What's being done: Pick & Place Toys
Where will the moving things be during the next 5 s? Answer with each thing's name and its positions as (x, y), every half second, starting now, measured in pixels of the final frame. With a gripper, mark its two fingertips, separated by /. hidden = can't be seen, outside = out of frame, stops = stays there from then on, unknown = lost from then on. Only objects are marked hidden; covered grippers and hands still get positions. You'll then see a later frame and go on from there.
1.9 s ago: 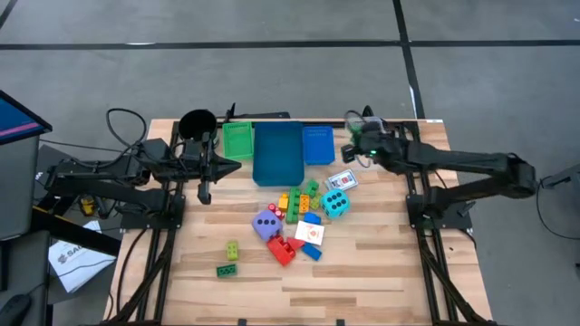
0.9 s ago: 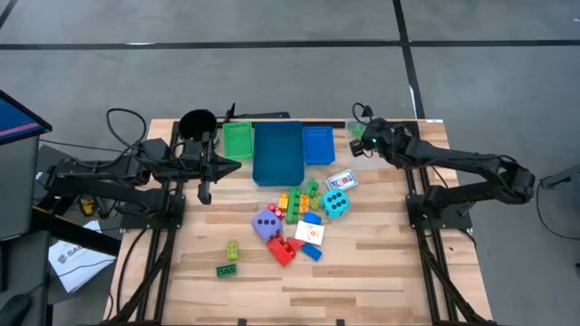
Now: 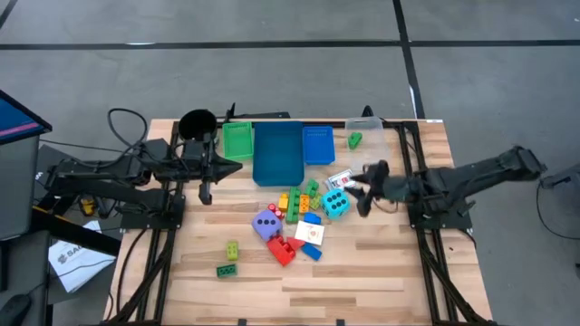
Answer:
blue rectangular brick: (311, 251) (311, 251) (311, 251) (311, 251) (311, 251) (311, 251) (312, 252) (315, 255) (317, 257) (326, 241) (345, 202)
robot's left gripper: (243, 166)/(243, 166) (263, 171)/(263, 172) (250, 159)/(250, 159) (249, 161)/(249, 161) (249, 161)/(249, 161) (249, 161)/(249, 161) (249, 161)/(249, 161) (249, 161)/(249, 161) (251, 163)/(251, 163) (251, 163)/(251, 163) (252, 169)/(252, 169)
robot's right gripper: (344, 189)/(350, 179) (338, 225)/(342, 214) (324, 253)/(328, 242) (317, 269)/(320, 260) (320, 268)/(324, 257) (318, 264)/(325, 250) (314, 259)/(321, 246) (313, 256)/(318, 244) (312, 262)/(315, 254) (321, 245)/(323, 236) (342, 203)/(347, 195)

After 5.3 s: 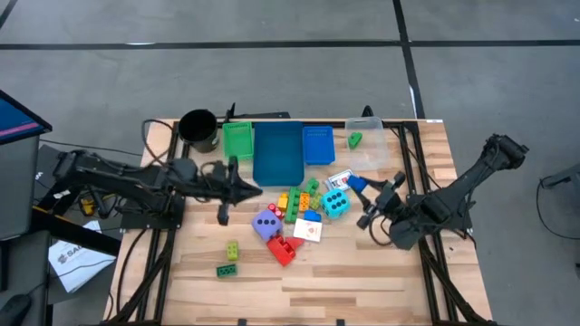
blue rectangular brick: (357, 184) (354, 165) (351, 146) (326, 129) (306, 128) (299, 136) (295, 144) (292, 150) stops
robot's left gripper: (264, 193)/(264, 193) (277, 197)/(277, 197) (271, 191)/(271, 191) (270, 177)/(270, 177) (270, 163)/(270, 163) (269, 159)/(269, 159) (269, 159)/(269, 159) (269, 159)/(269, 159) (271, 174)/(271, 174) (267, 213)/(267, 214) (270, 235)/(270, 235)
robot's right gripper: (353, 185)/(359, 177) (357, 163)/(365, 157) (343, 144)/(351, 138) (313, 127)/(319, 121) (297, 128)/(300, 122) (287, 135)/(290, 128) (286, 138)/(289, 129) (296, 137)/(299, 131) (309, 171)/(311, 166) (307, 209)/(308, 203) (306, 236)/(307, 229)

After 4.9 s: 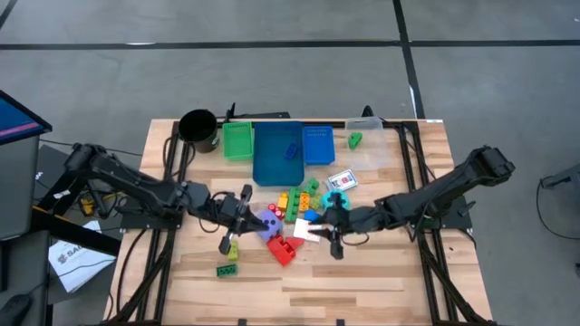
red triangular block: (294, 243) (294, 243) (294, 243) (294, 243) (294, 243) (287, 244) (280, 244) stops
large red brick: (281, 250) (281, 250) (281, 250) (281, 250) (281, 250) (274, 256) (260, 267) stops
robot's left gripper: (269, 231)/(269, 231) (271, 241)/(271, 241) (245, 227)/(245, 227) (231, 226)/(231, 226) stops
robot's right gripper: (308, 231)/(308, 225) (298, 245)/(299, 239) (295, 240)/(296, 226) (294, 249)/(294, 233) (293, 250)/(295, 234) (293, 250)/(295, 235) (286, 251)/(289, 237) (283, 256)/(286, 241) (280, 252)/(285, 238) stops

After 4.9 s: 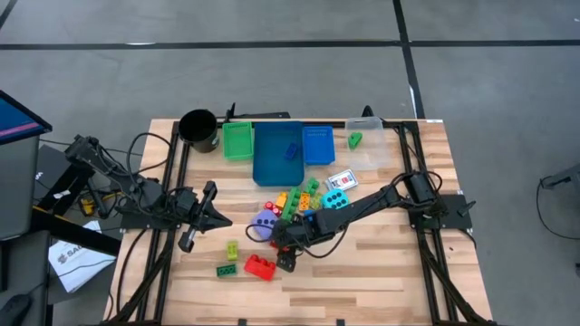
red triangular block: (278, 243) (278, 243) (277, 243) (277, 243) (278, 242) (278, 242) (276, 242) (294, 231) (322, 198) (350, 143) (317, 127)
robot's left gripper: (231, 224)/(231, 224) (231, 224)/(231, 224) (231, 224)/(231, 224) (231, 224)/(231, 224) (231, 224)/(231, 224) (231, 224)/(231, 224) (231, 224)/(231, 224) (231, 224)/(231, 224) (235, 209)/(235, 209) (253, 179)/(253, 180) (247, 134)/(247, 135)
robot's right gripper: (278, 255)/(283, 241) (277, 252)/(282, 237) (276, 252)/(282, 238) (279, 251)/(285, 237) (281, 248)/(284, 241) (281, 248)/(284, 240) (278, 247)/(281, 239) (288, 244)/(291, 235) (328, 205)/(334, 197) (351, 145)/(360, 139) (309, 130)/(314, 124)

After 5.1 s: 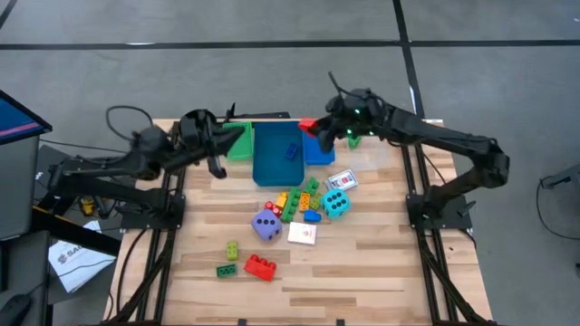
red triangular block: (308, 126) (290, 134) (303, 131) (298, 142) (297, 144) (296, 146) (295, 146) (293, 151) (293, 147) (293, 143) (293, 133)
robot's left gripper: (244, 125)/(244, 126) (258, 115)/(258, 115) (269, 120)/(271, 116) (269, 131)/(271, 123) (286, 144)/(288, 136) (296, 150)/(298, 141) (298, 148)/(300, 140) (301, 152)/(302, 144) (301, 150)/(302, 145) (300, 144)/(301, 139) (296, 131)/(297, 127)
robot's right gripper: (307, 132)/(311, 126) (292, 136)/(293, 130) (304, 136)/(305, 129) (301, 146)/(301, 139) (299, 148)/(300, 141) (299, 149)/(299, 142) (298, 150)/(298, 142) (294, 151)/(294, 143) (294, 155)/(293, 146) (293, 155)/(293, 145) (302, 137)/(302, 126)

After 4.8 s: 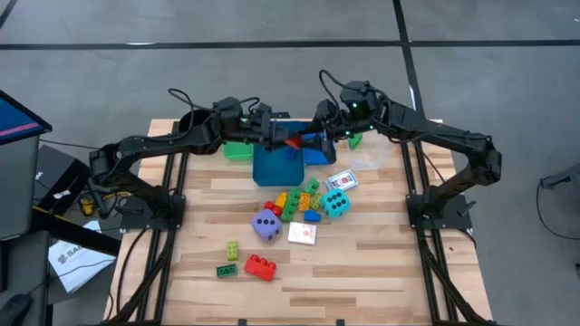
red triangular block: (294, 141) (288, 129) (274, 135) (266, 144) (269, 166) (269, 171) stops
robot's left gripper: (298, 137)/(299, 132) (292, 124)/(293, 120) (274, 137)/(278, 144) (271, 141)/(275, 149) (267, 148)/(272, 157) (275, 168)/(276, 178) (251, 220)/(256, 230) (253, 228)/(260, 236) (250, 202)/(257, 215) (253, 201)/(255, 218) (263, 194)/(266, 210)
robot's right gripper: (297, 148)/(297, 136) (307, 130)/(308, 118) (307, 140)/(308, 128) (305, 141)/(307, 129) (303, 140)/(308, 129) (307, 148)/(312, 138) (317, 165)/(320, 154) (318, 180)/(318, 170) (296, 204)/(297, 195) (295, 220)/(301, 212) (301, 230)/(304, 220)

